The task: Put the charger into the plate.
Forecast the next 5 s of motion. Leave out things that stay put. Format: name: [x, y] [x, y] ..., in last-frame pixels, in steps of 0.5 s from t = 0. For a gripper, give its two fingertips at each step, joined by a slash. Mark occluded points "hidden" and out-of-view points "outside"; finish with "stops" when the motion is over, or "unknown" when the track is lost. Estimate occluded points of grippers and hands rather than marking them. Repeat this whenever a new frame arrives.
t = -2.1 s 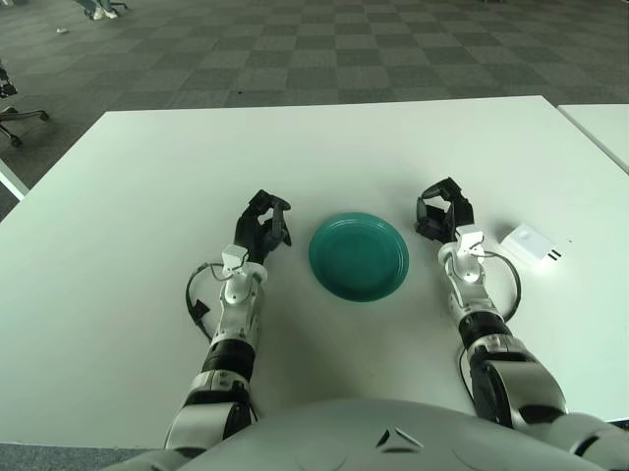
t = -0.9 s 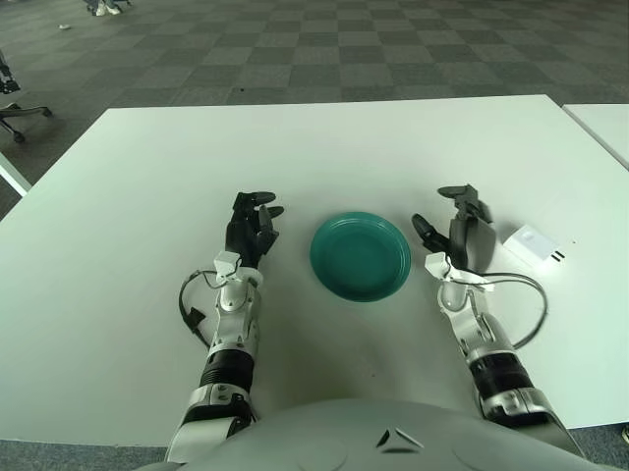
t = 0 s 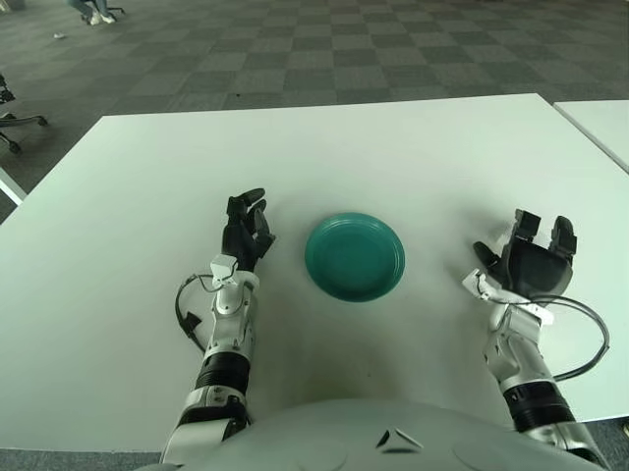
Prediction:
white charger: [530, 246] [535, 240] [540, 234] [544, 230] [544, 229] hidden hidden hidden hidden hidden hidden
left gripper: [258, 207]/[264, 190] [256, 207]/[262, 188] [254, 206]/[260, 187] [252, 205]/[257, 185] [249, 204]/[255, 183] [250, 202]/[257, 182] [251, 200]/[257, 181] stops
right gripper: [476, 244]/[519, 216] [494, 239]/[539, 212] [513, 235]/[560, 208] [518, 228]/[562, 203] [504, 221]/[542, 197] [498, 217]/[530, 200] [501, 216]/[525, 213] [507, 213]/[526, 216] [507, 209]/[523, 214] [474, 208]/[492, 194] [443, 214]/[457, 189]

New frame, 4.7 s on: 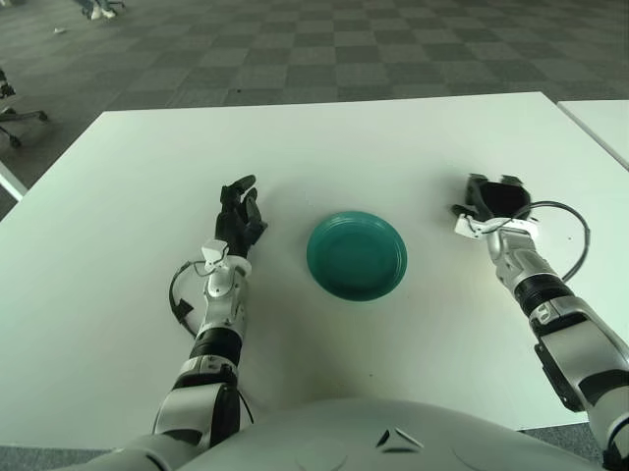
left gripper: [249, 196]/[255, 177] [249, 197]/[252, 179] [249, 197]/[251, 182] [250, 197]/[251, 182] [250, 196]/[251, 182] [253, 197]/[253, 184] [256, 199]/[256, 186] [258, 200]/[258, 188] [265, 202]/[264, 196] [269, 205]/[267, 199] [270, 206]/[268, 200]
right gripper: [452, 208]/[472, 182] [436, 218]/[448, 195] [422, 227]/[427, 205] [416, 227]/[420, 204] [410, 227]/[412, 203] [429, 220]/[428, 186] [455, 211]/[449, 165] [481, 202]/[471, 144] [485, 201]/[478, 142] [485, 218]/[487, 163] [478, 234]/[480, 179]

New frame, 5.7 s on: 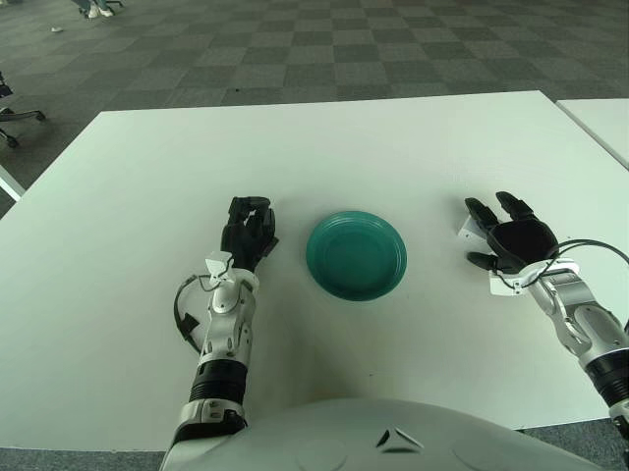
white charger: [485, 227] [485, 227] [485, 227] [487, 227] [489, 225] [489, 220] [490, 219] [490, 219] [493, 220] stops
right gripper: [467, 256]/[466, 199] [469, 258]/[464, 201] [474, 252]/[475, 199] [482, 253]/[486, 200] [479, 247]/[489, 199] [475, 240]/[489, 196] [478, 237]/[484, 195] [481, 234]/[483, 196] [482, 233]/[482, 198] [483, 238]/[484, 199] [478, 236]/[488, 193]

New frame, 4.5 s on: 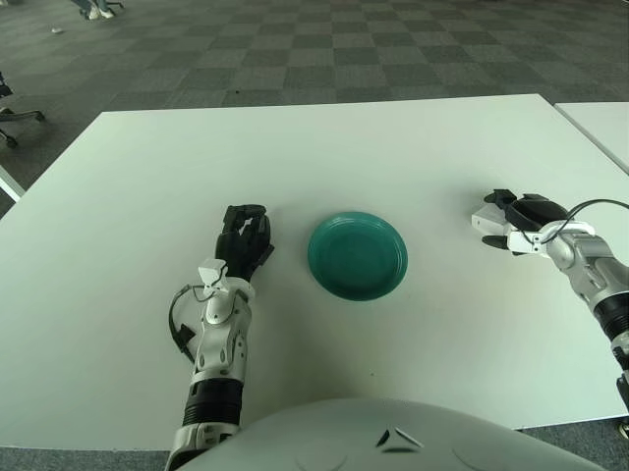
white charger: [495, 220] [495, 216] [496, 211] [499, 206] [487, 179] [450, 144] [381, 174] [364, 230] [360, 238] [356, 246] [353, 254]
left gripper: [265, 215]/[265, 209] [264, 216]/[264, 210] [264, 215]/[263, 209] [264, 213]/[263, 207] [265, 211]/[264, 205] [266, 209]/[265, 203] [266, 211]/[265, 204] [273, 222]/[271, 213] [277, 225]/[275, 216] [282, 229]/[280, 220] [285, 232]/[283, 223]
right gripper: [483, 238]/[484, 199] [478, 236]/[488, 193] [477, 231]/[492, 186] [478, 225]/[496, 180] [470, 202]/[478, 153] [436, 173]/[433, 117] [382, 209]/[355, 153] [378, 264]/[333, 211] [376, 270]/[329, 219] [374, 277]/[325, 227] [371, 284]/[321, 235]

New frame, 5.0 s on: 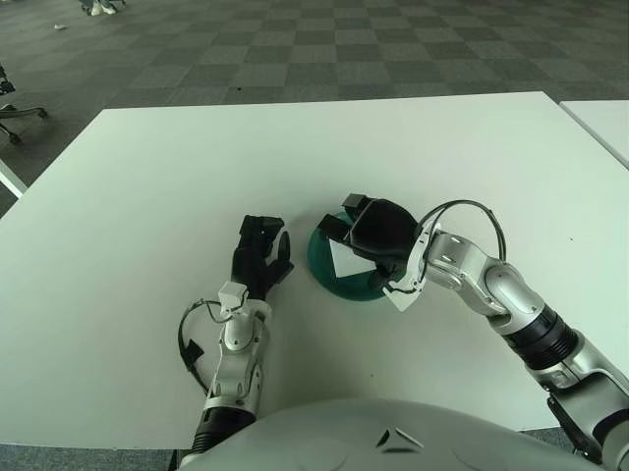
white charger: [353, 254] [357, 252] [362, 248] [370, 270] stops
left gripper: [285, 232]/[283, 223] [287, 231]/[285, 222] [288, 230]/[286, 221] [288, 229]/[286, 220] [287, 229]/[285, 220] [288, 229]/[286, 220] [288, 230]/[286, 221] [286, 232]/[284, 222] [283, 233]/[282, 224] [282, 237]/[284, 218] [274, 246]/[278, 210]
right gripper: [371, 284]/[321, 235] [372, 282]/[327, 232] [377, 278]/[333, 229] [370, 274]/[325, 214] [365, 266]/[327, 199] [374, 230]/[363, 159] [398, 221]/[407, 153] [428, 240]/[441, 181] [457, 260]/[476, 209] [453, 259]/[466, 209] [443, 252]/[452, 207]

